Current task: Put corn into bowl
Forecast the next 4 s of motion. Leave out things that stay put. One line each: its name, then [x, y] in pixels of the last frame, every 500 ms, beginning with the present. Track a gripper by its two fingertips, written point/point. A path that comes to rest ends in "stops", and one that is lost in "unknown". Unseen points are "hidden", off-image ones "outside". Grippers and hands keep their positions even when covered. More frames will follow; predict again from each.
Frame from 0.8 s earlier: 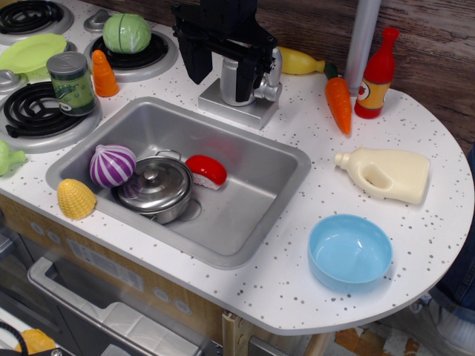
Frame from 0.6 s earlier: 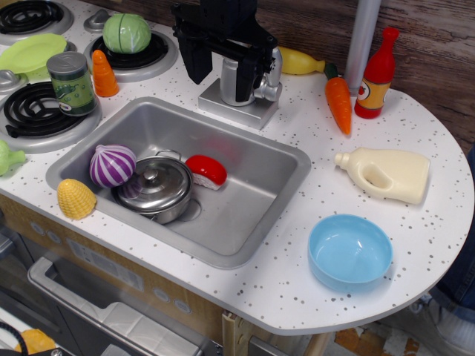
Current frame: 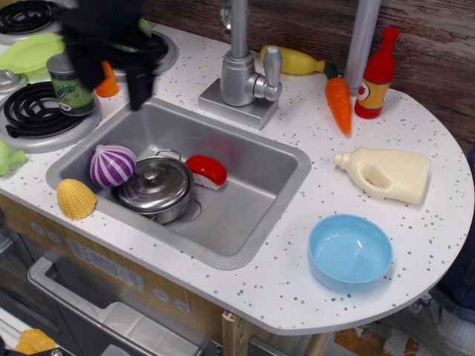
yellow toy corn: [76, 199] [76, 199] [76, 199] [76, 199] [77, 199] [124, 160] [252, 138] [313, 172] [348, 220]
black robot gripper: [91, 90]/[136, 109] [52, 152]/[96, 171] [42, 177]/[84, 196] [50, 190]/[88, 208] [59, 197]/[88, 209] [103, 158]/[140, 170] [229, 139]/[275, 145] [288, 177]/[337, 179] [320, 200]/[379, 199]

